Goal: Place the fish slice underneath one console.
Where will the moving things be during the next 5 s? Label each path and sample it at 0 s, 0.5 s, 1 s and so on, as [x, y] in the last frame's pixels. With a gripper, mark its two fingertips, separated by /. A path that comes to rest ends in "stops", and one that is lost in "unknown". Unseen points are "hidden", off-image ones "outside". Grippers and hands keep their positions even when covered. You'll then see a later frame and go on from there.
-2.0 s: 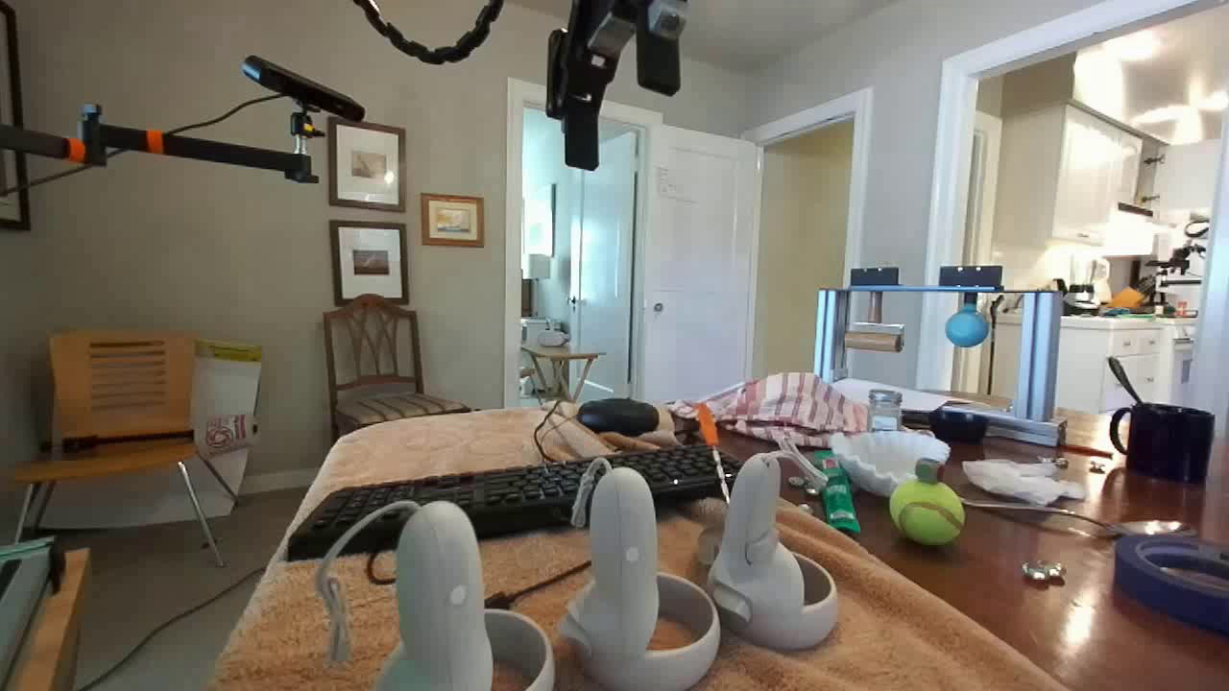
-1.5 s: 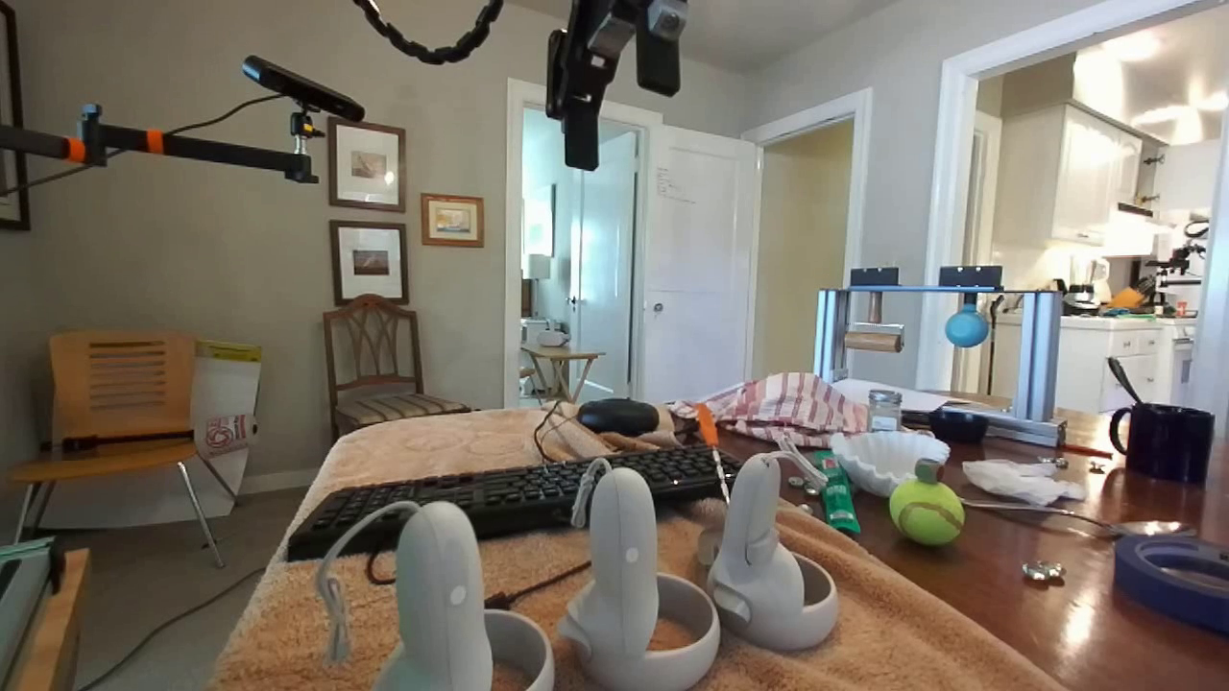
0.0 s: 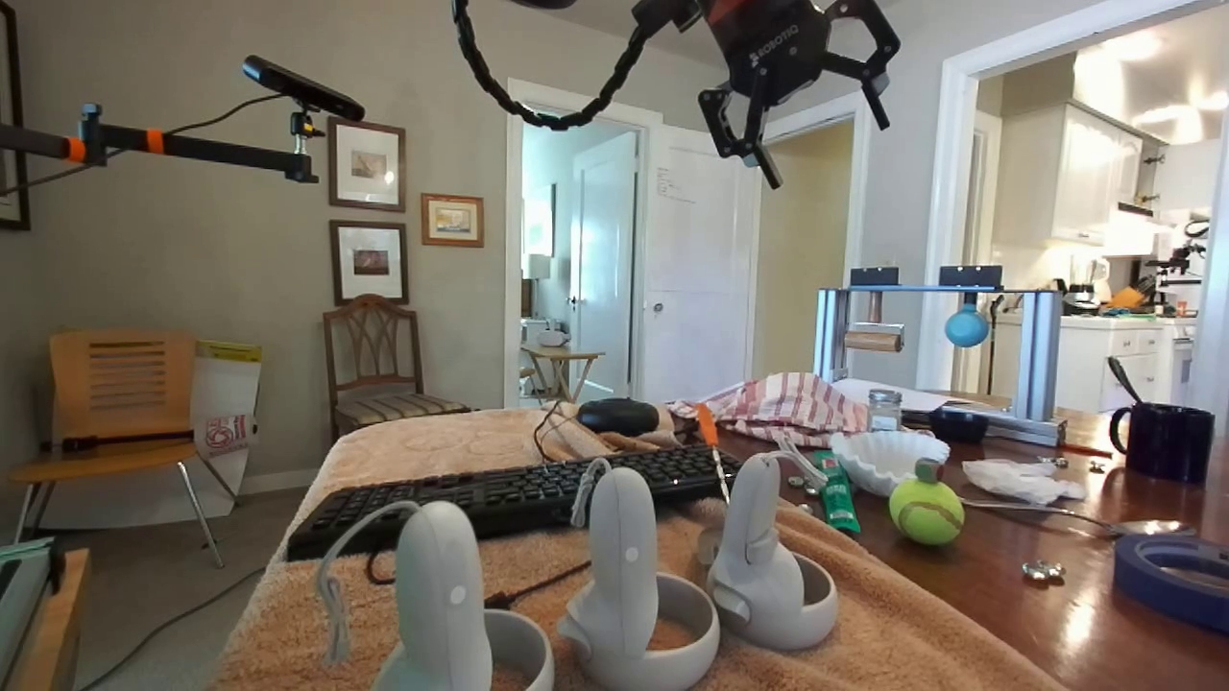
orange-handled fish slice: [722, 482] [722, 482] [722, 482] [722, 482] [722, 482] [722, 482] [722, 482] [722, 482] [723, 479] [728, 469] [732, 458]
gripper: [882, 130]/[783, 185] [856, 151]/[762, 195] [705, 276]/[634, 284] [706, 342]/[633, 345] [709, 365]/[635, 370] [715, 375]/[640, 378] [737, 399]/[665, 401] [740, 413]/[671, 414] [731, 420]/[684, 421] [709, 427]/[695, 428] [719, 410]/[704, 411]

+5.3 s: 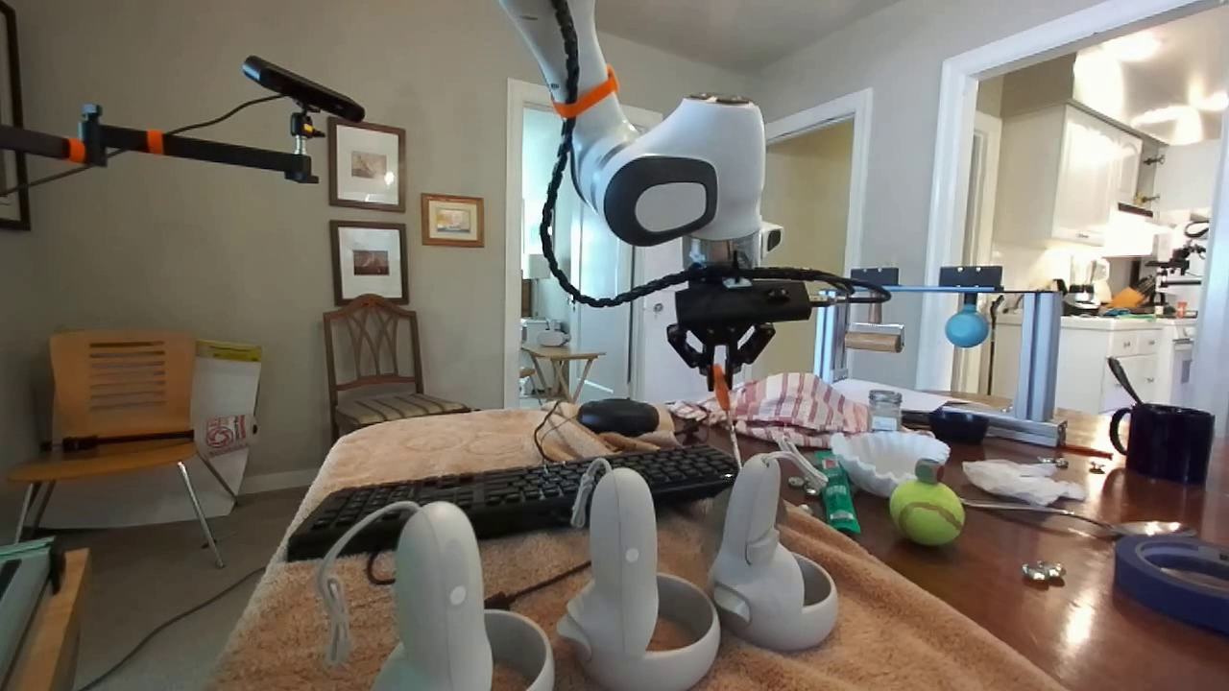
orange-handled fish slice: [735, 451] [743, 428] [745, 435] [742, 446] [742, 450] [751, 444] [768, 439] [791, 437] [802, 446] [789, 463] [777, 476]
gripper: [725, 388]/[711, 389] [735, 362]/[721, 363] [742, 364]/[727, 364] [736, 380]/[721, 379] [744, 382]/[729, 381] [755, 380]/[739, 379] [775, 376]/[759, 374] [802, 370]/[786, 369] [814, 393]/[797, 392] [801, 405]/[784, 403] [789, 419]/[772, 417]

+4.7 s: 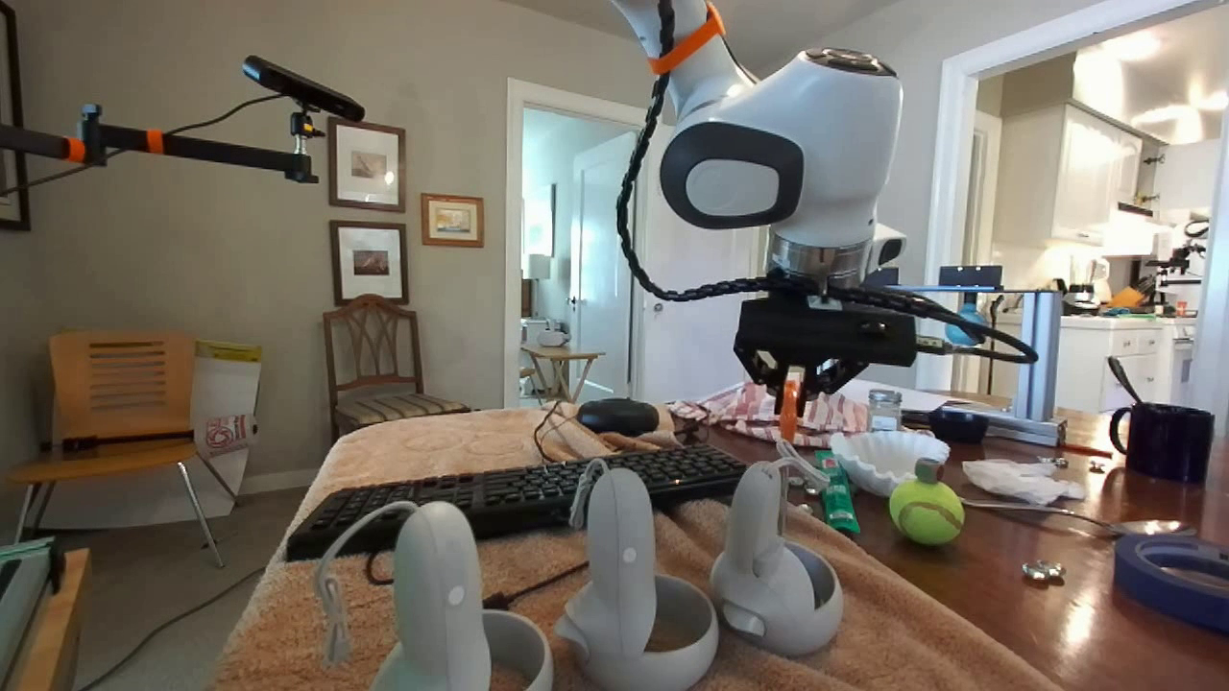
orange-handled fish slice: [783, 470] [772, 482] [762, 493] [758, 507] [742, 514] [746, 508] [747, 505] [749, 508] [748, 512] stops
white VR controller: [772, 570] [768, 571] [767, 574] [778, 587] stops
white VR controller: [632, 593] [628, 593] [624, 593] [620, 593] [608, 593] stops
white VR controller: [457, 618] [455, 618] [453, 618] [450, 618] [437, 620] stops
gripper: [796, 413]/[779, 411] [783, 423]/[766, 421] [771, 438]/[754, 436] [766, 456]/[749, 454] [745, 467]/[727, 465] [748, 466]/[730, 464] [748, 460]/[731, 457] [744, 458]/[727, 454] [742, 461]/[725, 457] [742, 465]/[725, 461] [752, 463]/[719, 456]

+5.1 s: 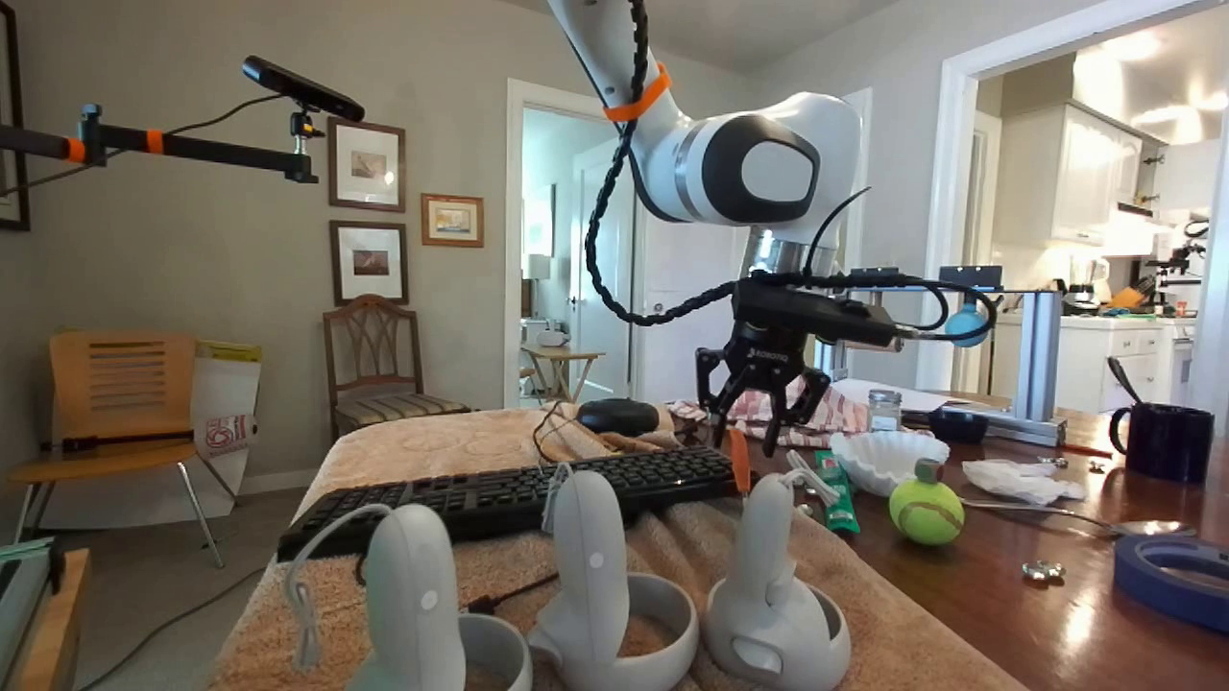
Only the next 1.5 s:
gripper: [765, 456]/[719, 448] [794, 399]/[714, 391] [747, 322]/[667, 319] [730, 306]/[647, 304]

